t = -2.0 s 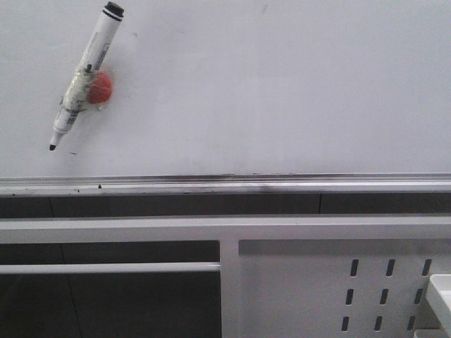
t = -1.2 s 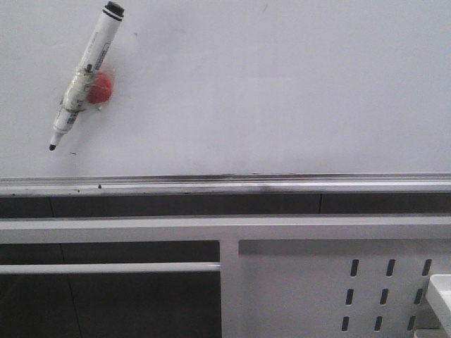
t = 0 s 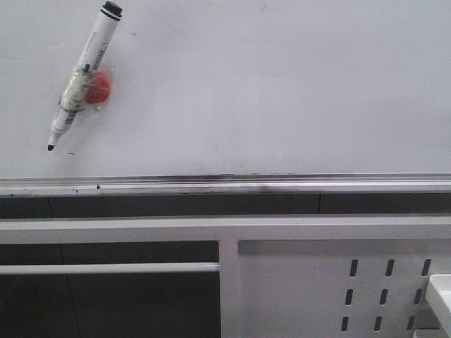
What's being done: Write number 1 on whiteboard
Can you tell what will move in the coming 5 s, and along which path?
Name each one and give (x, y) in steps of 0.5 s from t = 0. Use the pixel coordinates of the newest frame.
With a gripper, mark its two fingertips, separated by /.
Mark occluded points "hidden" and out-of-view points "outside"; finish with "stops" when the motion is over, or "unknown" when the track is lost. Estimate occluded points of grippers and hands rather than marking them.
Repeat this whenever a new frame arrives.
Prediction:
white marker with taped red magnet: (86, 77) (86, 77) (86, 77) (86, 77) (87, 78) (91, 82) (89, 82) (85, 78) (139, 68) (190, 48) (217, 34)
left gripper: outside outside (13, 28)/(1, 14) (100, 94)/(70, 73) (101, 122)/(72, 100) (80, 136)/(54, 107) (89, 133)/(64, 107) (81, 133)/(60, 118) (119, 125)/(101, 97) (162, 105)/(147, 73) (187, 94)/(174, 61)

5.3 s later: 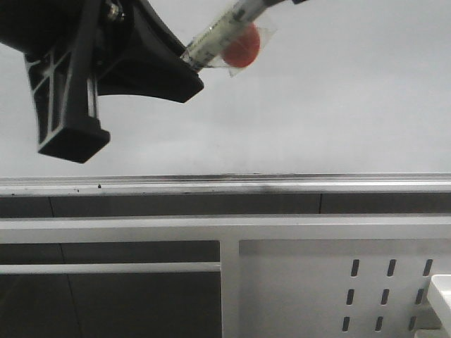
white marker with taped red magnet: (224, 31) (225, 30) (224, 27) (283, 16) (325, 22) (323, 43) (315, 63) (279, 84) (257, 78) (241, 68) (232, 68)
left gripper: (195, 92)/(180, 59) (195, 91)/(180, 58) (187, 98)/(168, 44) outside outside outside outside outside outside (182, 116)/(166, 73) (174, 119)/(157, 78)
right gripper: (292, 0)/(278, 0) (271, 7)/(263, 0) (263, 6)/(256, 0) (335, 1)/(329, 0) (376, 13)/(374, 10) (361, 35)/(362, 27) (344, 55)/(347, 42) (318, 70)/(318, 54) (297, 59)/(294, 43) (281, 43)/(276, 27) (270, 41)/(265, 24)

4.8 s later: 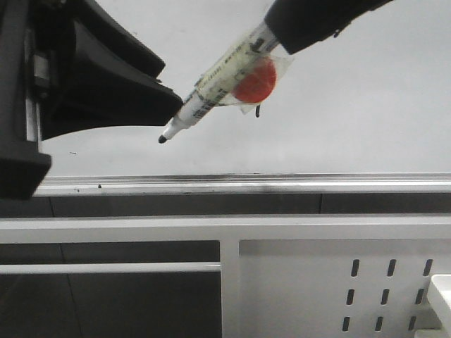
white marker with taped red magnet: (239, 66) (220, 72) (214, 86) (179, 72) (178, 67) (178, 67) (177, 46) (104, 25) (96, 41) (107, 47) (110, 67)
left gripper: (174, 112)/(157, 73) (173, 130)/(158, 88) (161, 153)/(149, 111) (163, 152)/(134, 95) (165, 149)/(134, 90) (163, 141)/(132, 91) (171, 125)/(139, 87) (127, 99)/(77, 79) (124, 95)/(77, 82) (140, 92)/(96, 84) (146, 115)/(103, 106)
right gripper: (279, 39)/(273, 23) (256, 44)/(250, 27) (248, 62)/(241, 45) (215, 47)/(208, 28) (213, 43)/(206, 25) (214, 42)/(208, 24) (208, 27)/(239, 13) outside outside outside outside

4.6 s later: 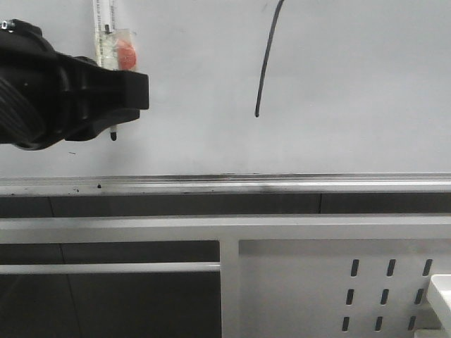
white marker with taped red magnet: (109, 48) (111, 72) (111, 89) (107, 79) (106, 79) (101, 82) (99, 82) stops
left gripper: (143, 92)/(101, 84) (147, 120)/(104, 112) (149, 141)/(106, 132) (149, 131)/(106, 123) (150, 132)/(107, 123) (153, 140)/(116, 125) (147, 136)/(111, 121) (132, 133)/(92, 117) (103, 130)/(63, 114) (61, 72)/(36, 60) (17, 13)/(0, 1)

